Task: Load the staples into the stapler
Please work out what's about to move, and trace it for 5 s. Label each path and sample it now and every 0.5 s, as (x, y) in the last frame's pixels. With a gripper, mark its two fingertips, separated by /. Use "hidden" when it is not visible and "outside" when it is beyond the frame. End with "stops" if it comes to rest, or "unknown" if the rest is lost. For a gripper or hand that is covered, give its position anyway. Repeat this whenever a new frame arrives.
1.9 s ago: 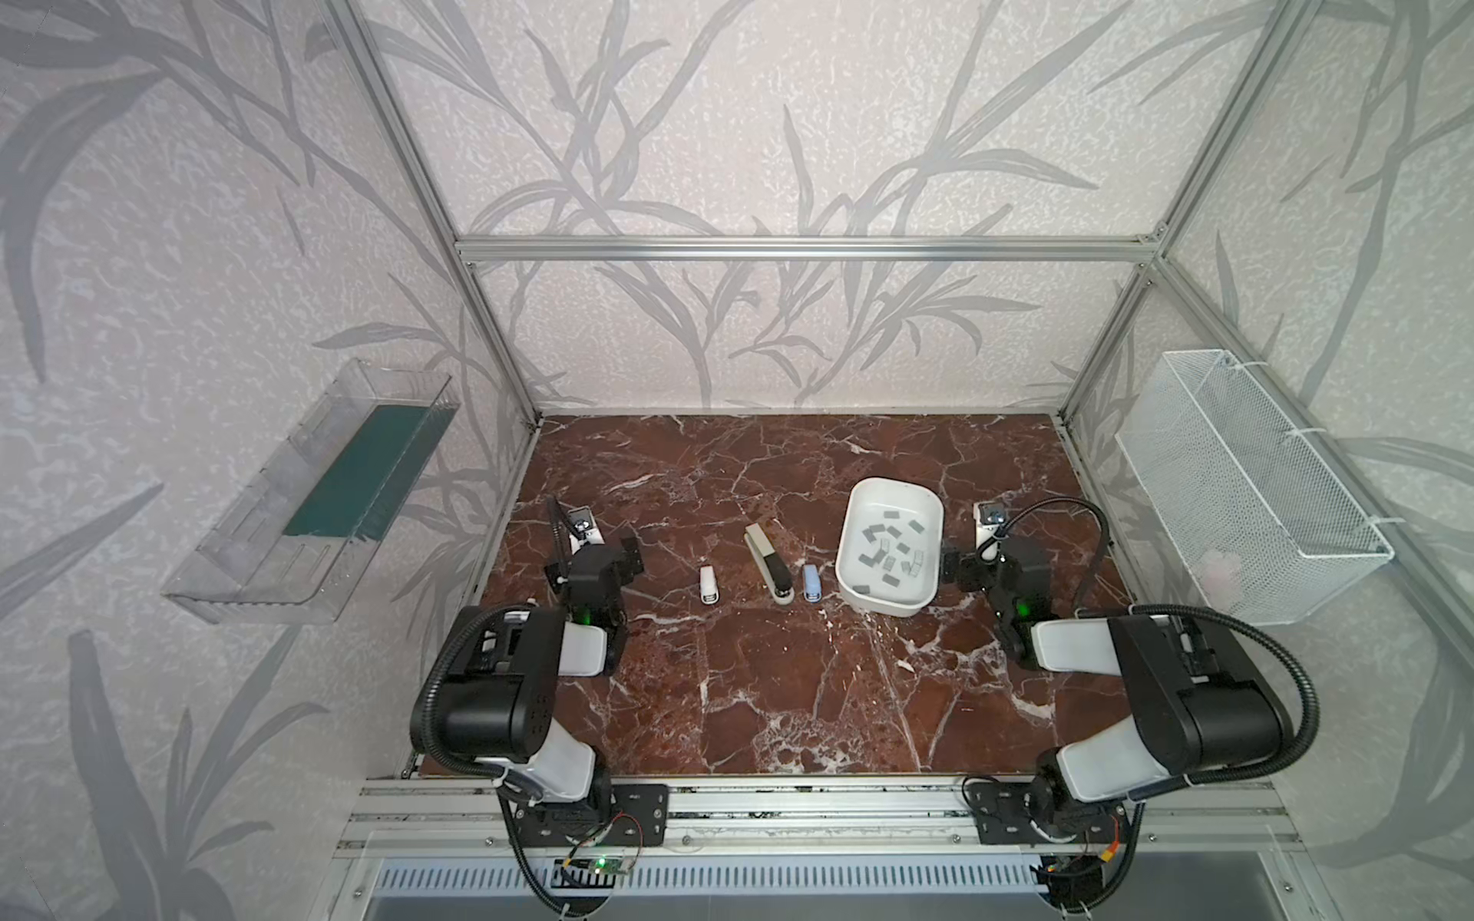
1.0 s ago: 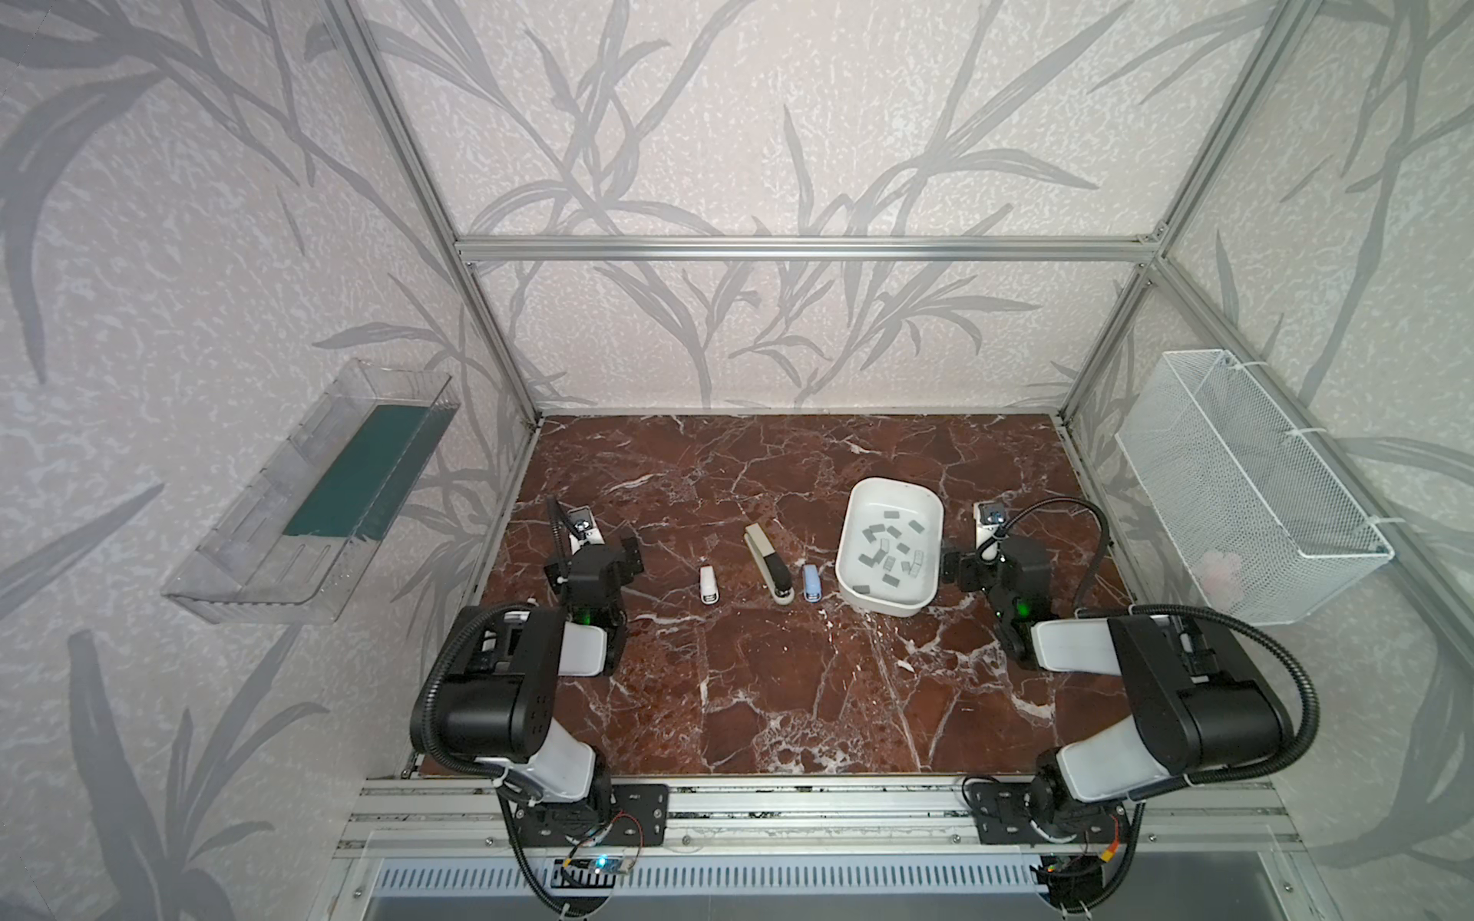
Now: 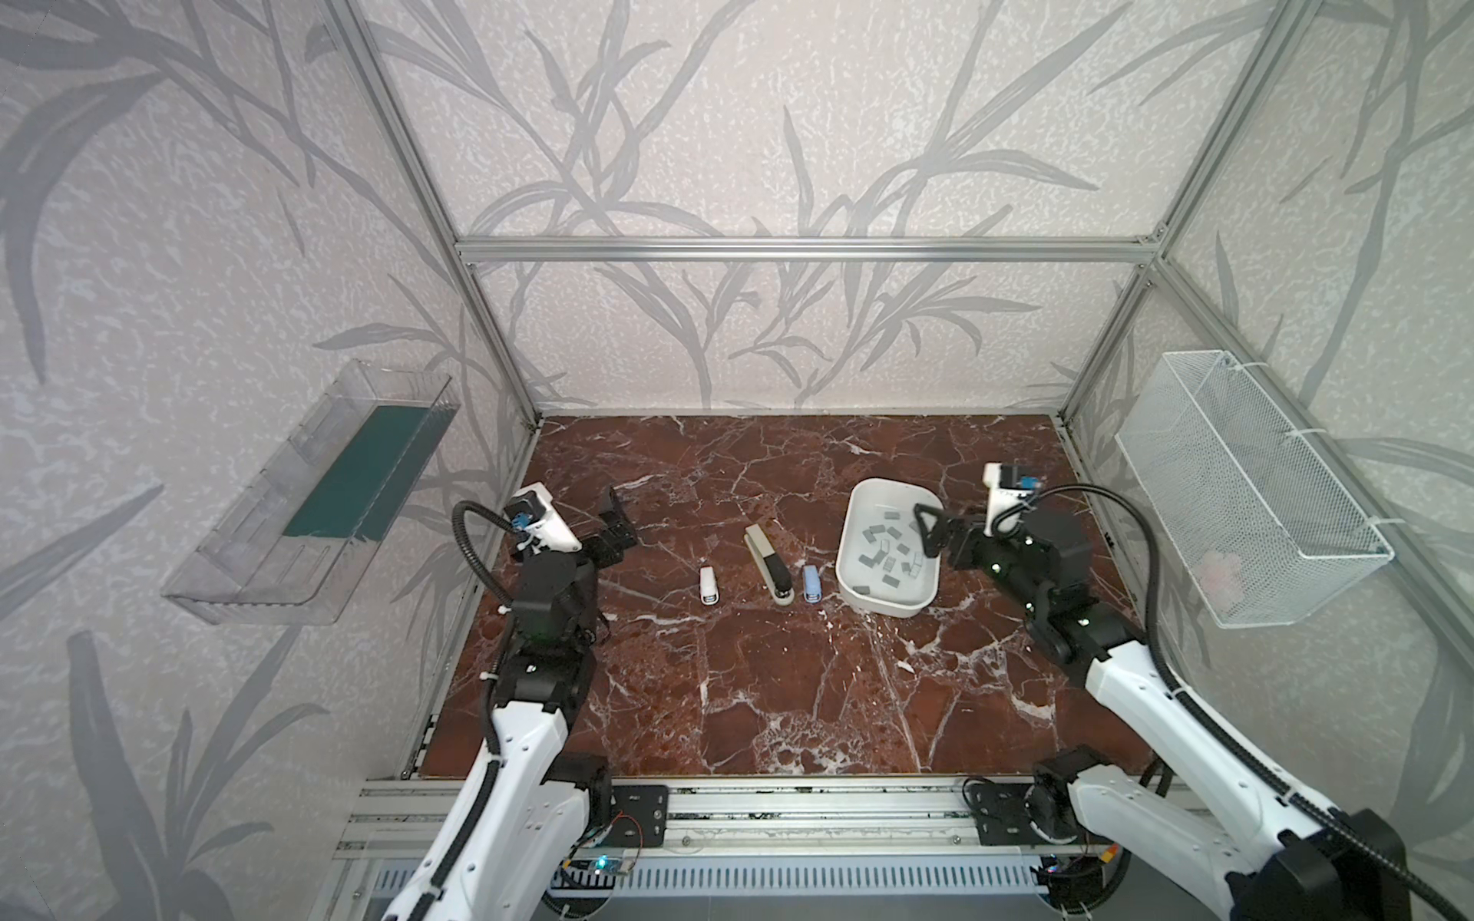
large beige and black stapler: (767, 562) (767, 562) (767, 562) (767, 562) (767, 562) (768, 563) (771, 567) (774, 571) (776, 585) (781, 677) (788, 684)
robot's left gripper: (548, 511)/(609, 488) (643, 512)/(690, 516) (742, 505)/(758, 538) (749, 547)/(751, 585) (752, 547)/(749, 587) (792, 539)/(779, 579) (791, 558)/(780, 583) (798, 568)/(785, 595) (796, 584)/(790, 598) (798, 666)/(793, 683) (805, 673)/(802, 691)
robot's right gripper: (917, 506)/(966, 507) (781, 644)/(820, 612) (833, 646)/(871, 628) (900, 608)/(939, 612) (911, 584)/(951, 593) (912, 606)/(954, 612) (914, 609)/(957, 616) (913, 608)/(958, 615) (901, 613)/(940, 616) (859, 686)/(872, 665) (842, 721)/(849, 692)

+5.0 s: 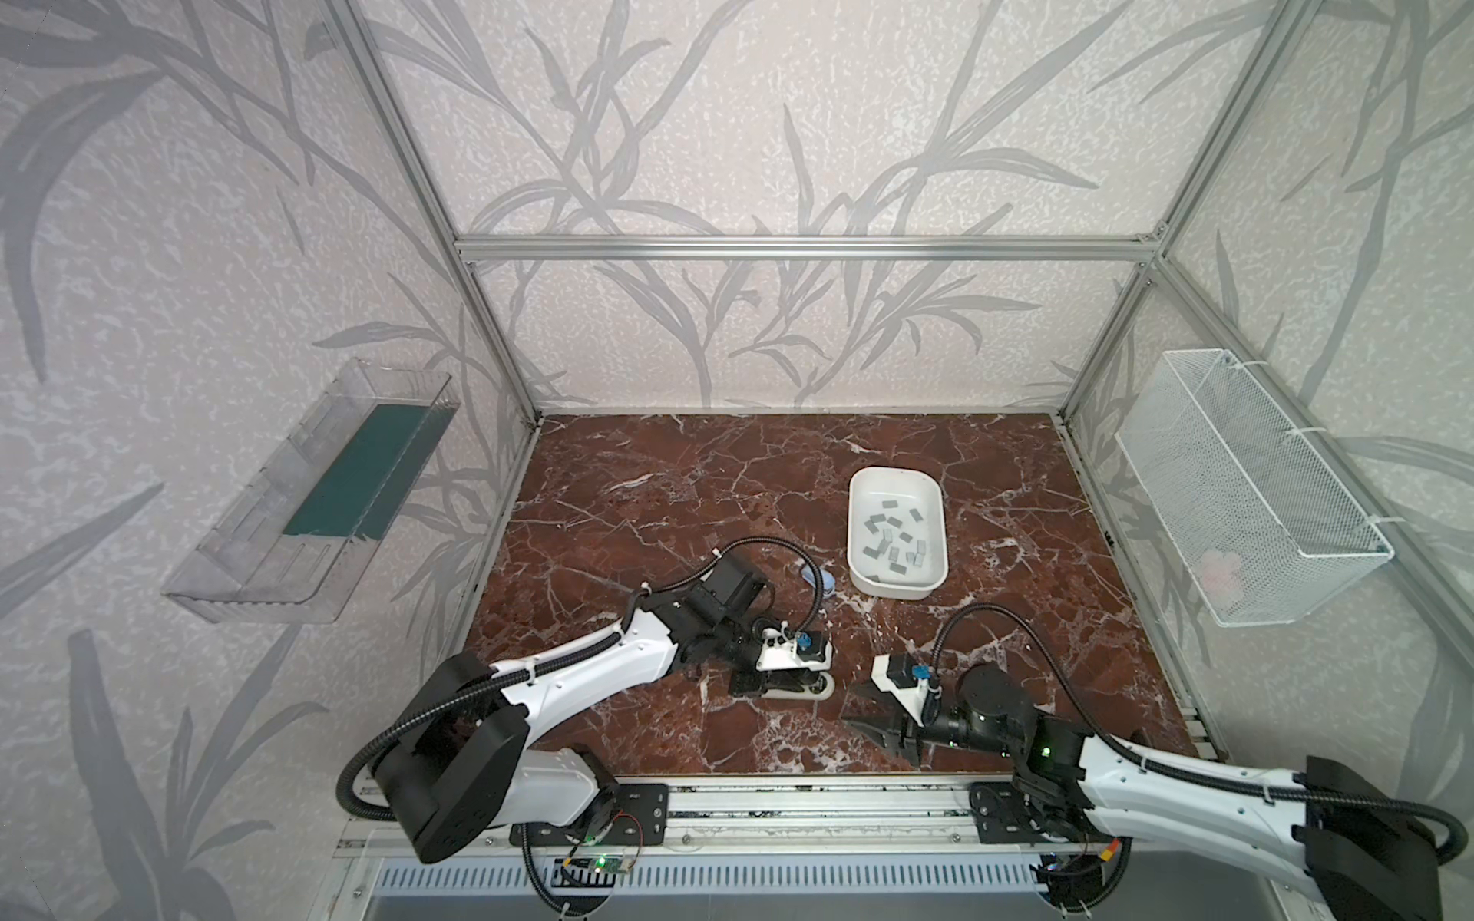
large beige and black stapler: (788, 684) (788, 687) (789, 688) (792, 690) (792, 687) (790, 690) (795, 689) (807, 677) (820, 660) (806, 649) (792, 642)
robot's left gripper: (805, 673)/(802, 691) (806, 678)/(803, 695) (809, 674)/(807, 693) (810, 678)/(807, 697) (802, 664)/(799, 683) (790, 649)/(787, 668) (786, 648)/(786, 668) (790, 628)/(793, 648) (776, 589)/(786, 613) (764, 570)/(777, 597) (716, 529)/(731, 553)
robot's right gripper: (842, 721)/(849, 692) (816, 699)/(825, 666) (807, 688)/(812, 668) (807, 690)/(809, 680) (806, 683)/(808, 673) (818, 704)/(821, 695) (820, 710)/(823, 700) (836, 694)/(840, 685) (846, 694)/(850, 685) stops

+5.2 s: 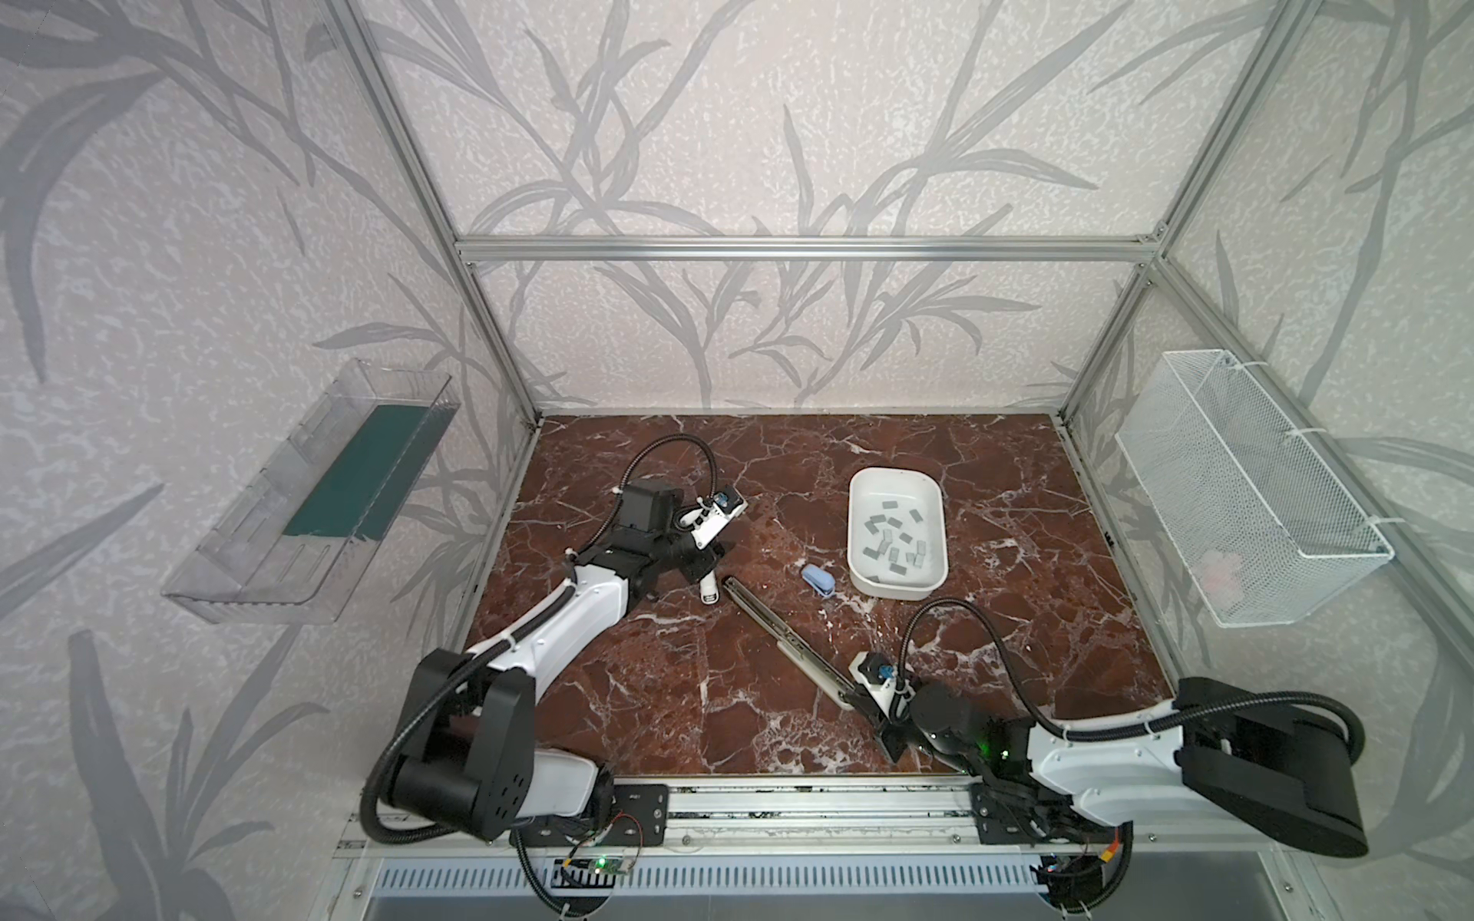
large beige and black stapler: (792, 642) (769, 621) stops
small blue stapler: (818, 578) (818, 578) (818, 578) (818, 578) (818, 578) (818, 578) (818, 578) (820, 577) (822, 599) (824, 621) (826, 632)
robot's left gripper: (718, 524)/(735, 546) (659, 471)/(718, 489) (738, 515)/(763, 544) (779, 520)/(790, 551) (808, 569)/(807, 601) (819, 555)/(813, 586) (830, 568)/(820, 597) (831, 573)/(822, 594) (828, 581)/(824, 592) (831, 624)/(829, 637) (827, 630)/(827, 644)
robot's right gripper: (848, 695)/(853, 688) (805, 679)/(817, 665) (823, 627)/(868, 604) (849, 590)/(889, 594) (908, 617)/(961, 614) (952, 605)/(1010, 611) (955, 595)/(1016, 603) (955, 594)/(1015, 602) (950, 594)/(1010, 600) (873, 646)/(893, 624) (860, 676)/(871, 651)

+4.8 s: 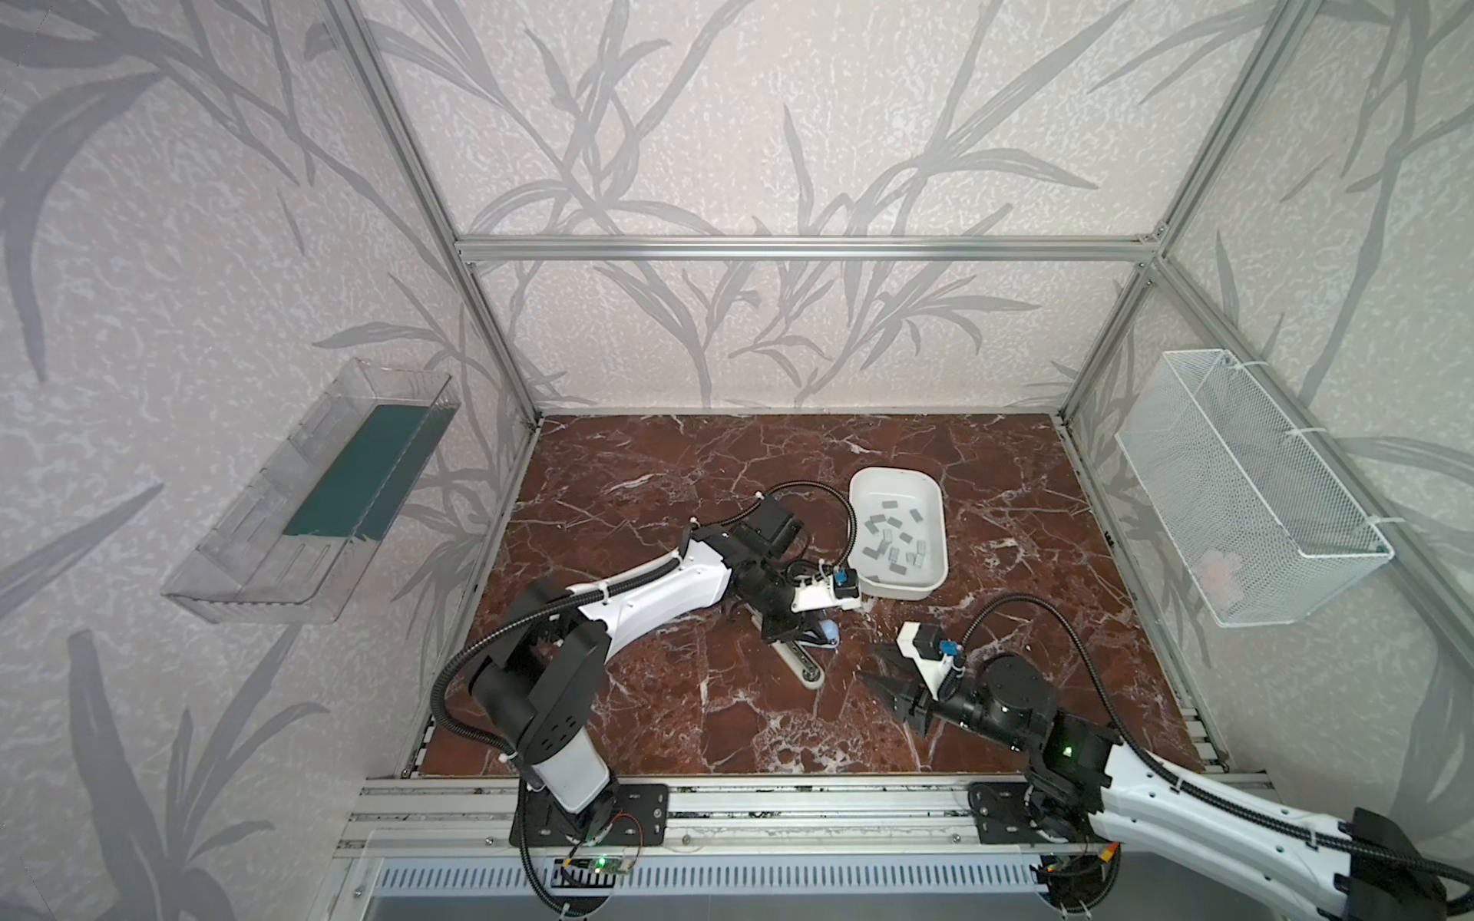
small blue stapler: (825, 629) (827, 635) (834, 661) (832, 656) (830, 651) (829, 647) (825, 645) (821, 632) (818, 627) (823, 620) (829, 612)
robot's left gripper: (827, 629)/(826, 643) (833, 638)/(833, 653) (840, 662)/(838, 678) (839, 667)/(836, 683) (830, 640)/(829, 658) (824, 641)/(823, 659) (818, 640)/(818, 657) (813, 626)/(814, 642) (802, 616)/(804, 633) (795, 606)/(798, 623) (793, 596)/(796, 610)
robot's right gripper: (857, 674)/(869, 649) (855, 679)/(864, 656) (845, 680)/(852, 658) (839, 682)/(843, 668) (840, 654)/(849, 643) (830, 643)/(837, 638) (822, 640)/(826, 639) (818, 628)/(819, 627) (822, 618)/(822, 618) (849, 609)/(850, 609) (855, 609)/(856, 609)

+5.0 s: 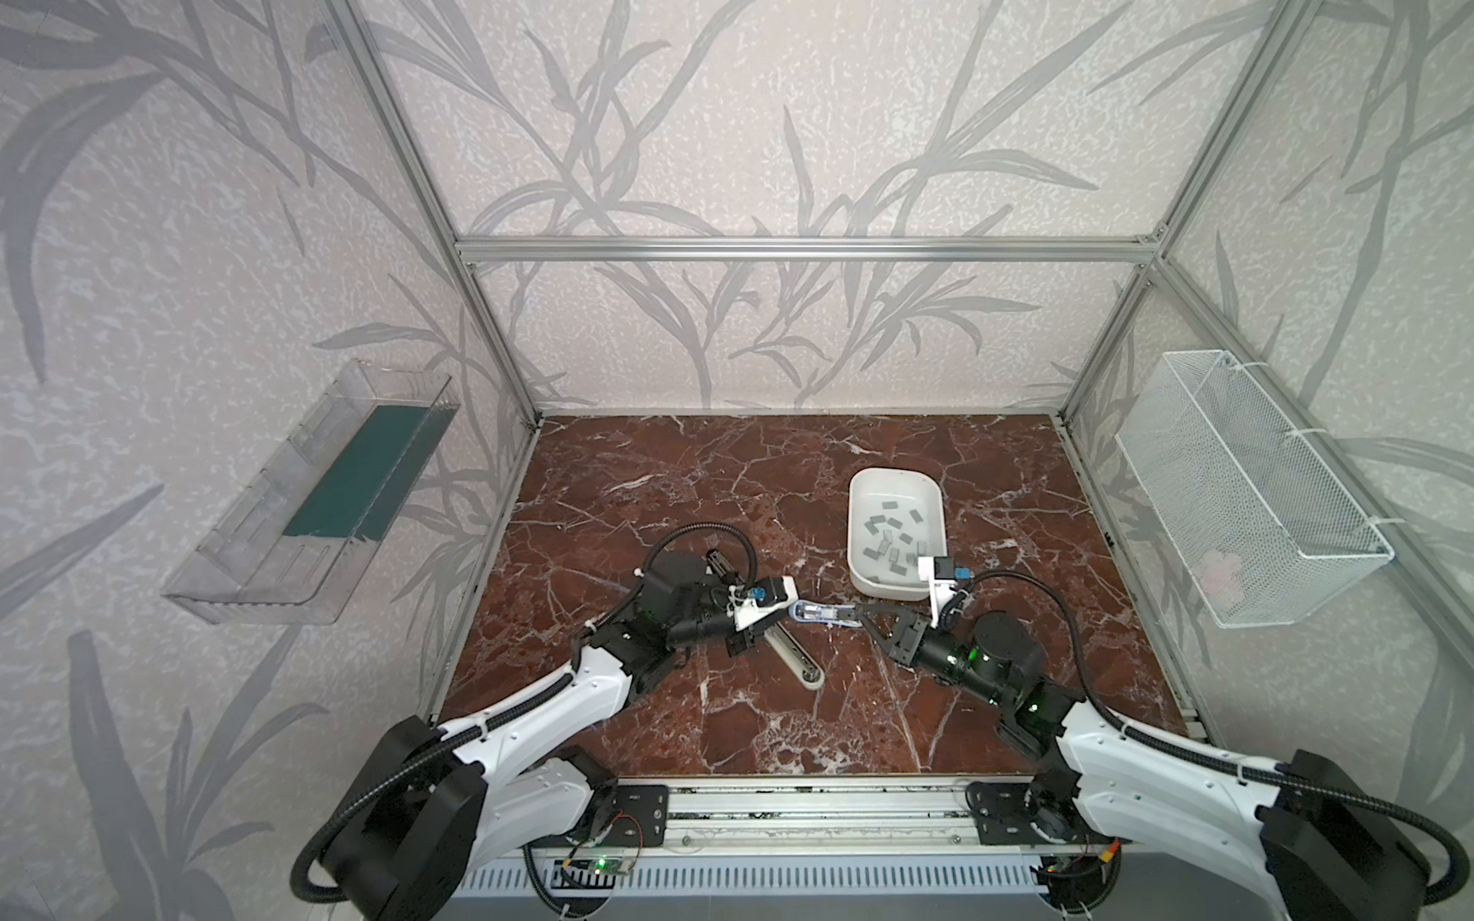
small blue stapler: (829, 612) (831, 626) (845, 633) (845, 633) (845, 633) (850, 638) (850, 638) (850, 633) (845, 632) (839, 631) hidden
robot's left gripper: (793, 596)/(796, 611) (776, 572)/(783, 589) (794, 589)/(801, 612) (795, 591)/(802, 615) (831, 622)/(832, 647) (870, 641)/(868, 663) (877, 637)/(872, 658) (874, 632)/(872, 643) (870, 607)/(863, 646) (778, 459)/(816, 512) (620, 583)/(679, 576)
robot's right gripper: (855, 609)/(856, 609) (861, 620)/(862, 620) (872, 629)/(874, 630) (869, 631)/(876, 635) (875, 636)/(888, 644) (881, 639)/(897, 648) (879, 639)/(894, 647) (881, 641)/(896, 650) (897, 641)/(918, 652) (824, 635)/(847, 624) (777, 672)/(810, 642)

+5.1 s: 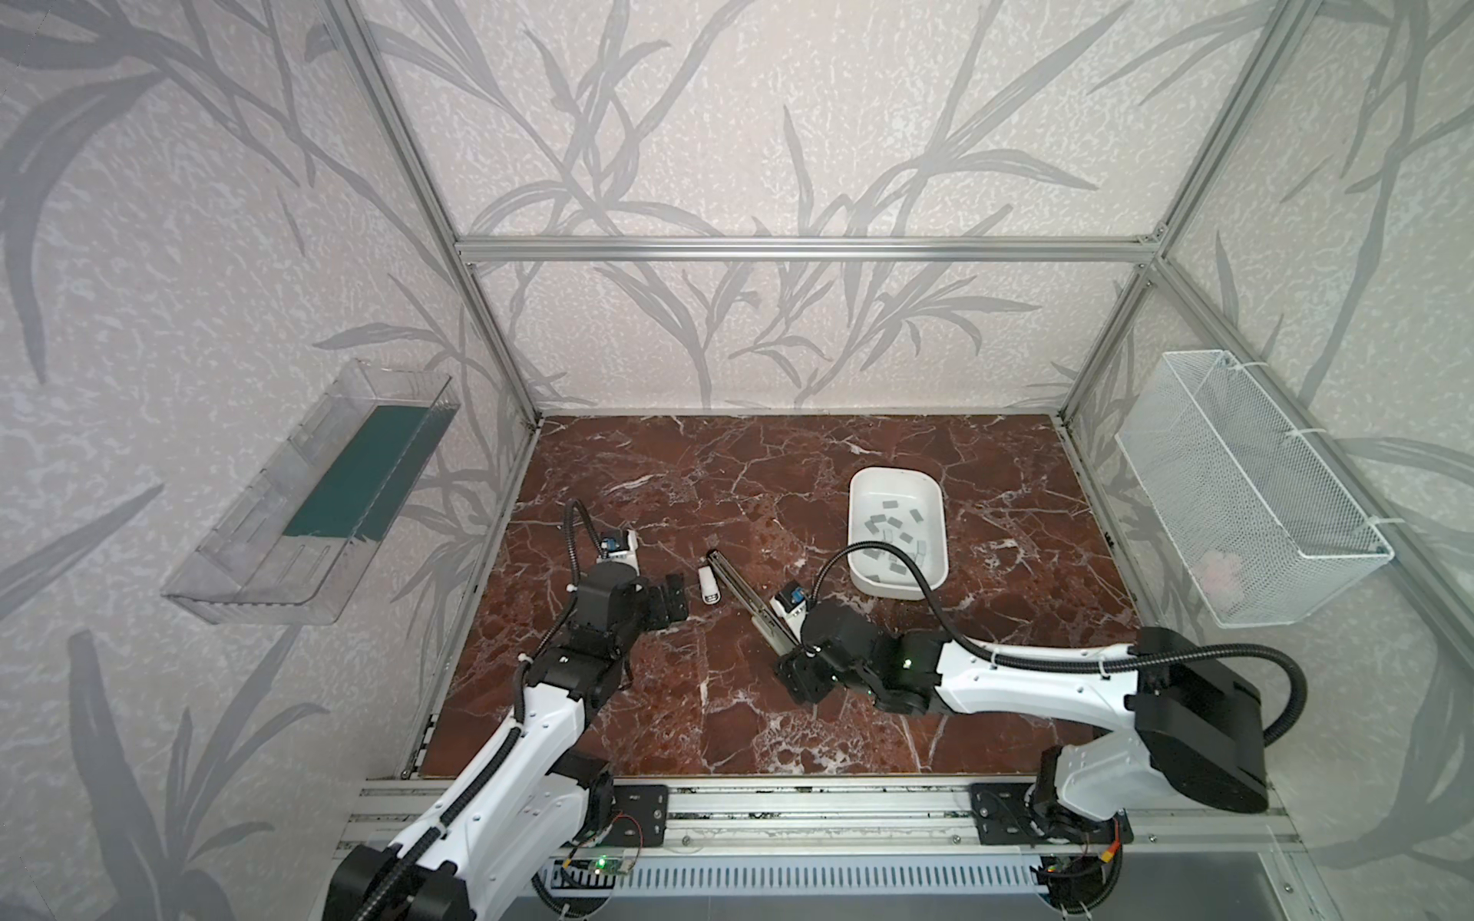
large beige and black stapler: (765, 617) (765, 617) (768, 612) (788, 607) stops
small white stapler: (707, 585) (707, 585) (707, 585) (707, 585) (707, 585) (707, 585) hidden hidden (753, 638) (783, 700) (794, 716)
robot's left gripper: (622, 583)/(680, 575) (620, 593)/(676, 582) (622, 599)/(678, 587) (623, 600)/(678, 589) (624, 599)/(679, 588) (617, 592)/(672, 579) (603, 593)/(659, 577) (607, 593)/(663, 579) (621, 591)/(675, 582) (689, 582)/(726, 600) (768, 625)/(782, 658)
robot's right gripper: (771, 667)/(804, 637) (763, 644)/(789, 623) (772, 631)/(783, 622) (792, 622)/(801, 616) (798, 626)/(816, 614) (733, 611)/(765, 591) (686, 593)/(721, 575) (702, 596)/(718, 586) (743, 633)/(754, 622) (794, 735)/(801, 718) (815, 735)/(833, 699)

